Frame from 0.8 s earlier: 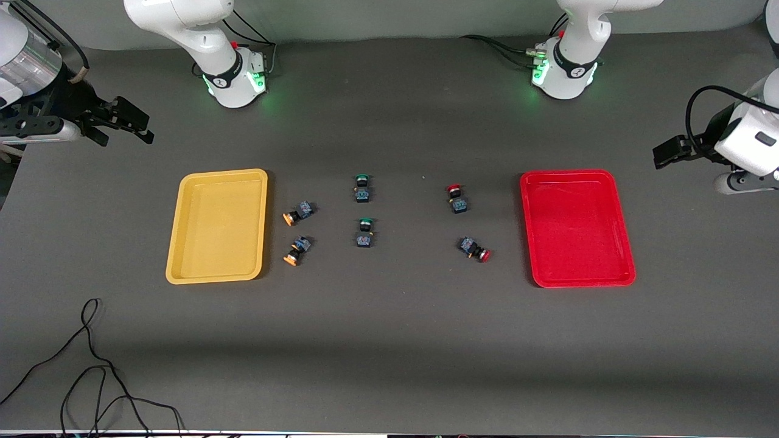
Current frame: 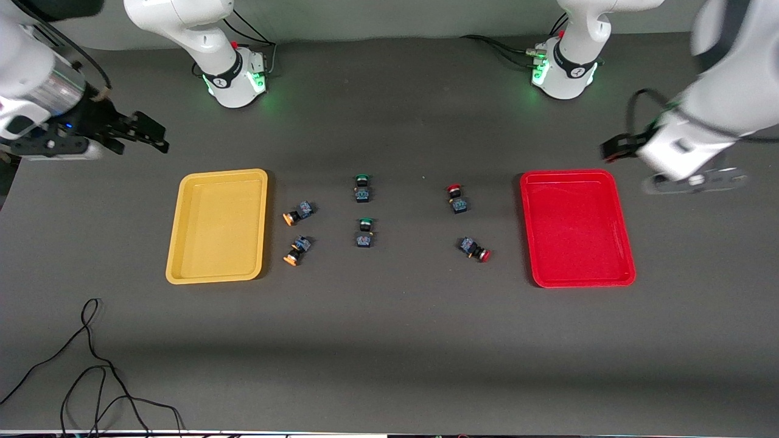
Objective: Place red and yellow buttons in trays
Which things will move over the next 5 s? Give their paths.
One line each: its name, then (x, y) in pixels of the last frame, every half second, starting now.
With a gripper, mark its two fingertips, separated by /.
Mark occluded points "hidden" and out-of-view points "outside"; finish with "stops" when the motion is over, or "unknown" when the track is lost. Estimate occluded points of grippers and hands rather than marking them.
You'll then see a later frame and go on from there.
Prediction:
yellow push button: (298, 213) (298, 213) (298, 213) (298, 213) (298, 213) (298, 215) (278, 203) (220, 196) (219, 203) stops
red push button: (456, 198) (456, 198) hidden hidden hidden (548, 165) (607, 178) (583, 200) (572, 210) (571, 212) hidden
robot's left gripper: (608, 159)/(657, 155) (517, 187)/(556, 183) (461, 202)/(492, 195) (446, 205)/(472, 197) (448, 203)/(461, 199) (520, 178)/(537, 171) (600, 184)/(617, 178) (573, 206)/(587, 201) (566, 211)/(589, 202) (593, 172)/(634, 161) (539, 189)/(581, 184)
robot's right gripper: (126, 151)/(167, 150) (202, 179)/(237, 183) (251, 205)/(281, 216) (275, 212)/(301, 226) (284, 209)/(308, 223) (292, 215)/(303, 221) (274, 201)/(285, 208) (202, 195)/(215, 201) (208, 202)/(222, 207) (204, 206)/(231, 216) (272, 229)/(297, 246)

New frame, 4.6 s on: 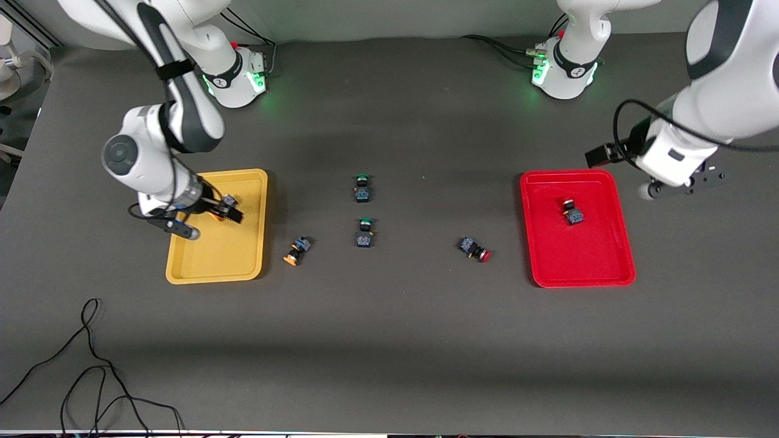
yellow push button: (297, 251) (297, 251) (297, 251) (297, 251) (295, 255) (252, 243) (223, 235) (230, 240) stops
red push button: (475, 249) (475, 249) (475, 249) (475, 249) (474, 247) (526, 205) (601, 179) (566, 227) (571, 244) stops
robot's left gripper: (591, 164)/(633, 154) (524, 201)/(563, 194) (460, 242)/(491, 231) (468, 259)/(490, 244) (466, 256)/(477, 247) (509, 218)/(523, 209) (593, 190)/(610, 185) (558, 234)/(572, 229) (564, 247)/(583, 241) (578, 235)/(614, 225) (593, 198)/(638, 189)
robot's right gripper: (213, 210)/(240, 221) (279, 234)/(304, 252) (284, 244)/(307, 262) (289, 247)/(307, 261) (293, 255)/(300, 262) (248, 244)/(257, 250) (217, 237)/(226, 241) (209, 234)/(232, 243) (189, 214)/(219, 223) (122, 149)/(160, 151) (114, 141)/(153, 141)

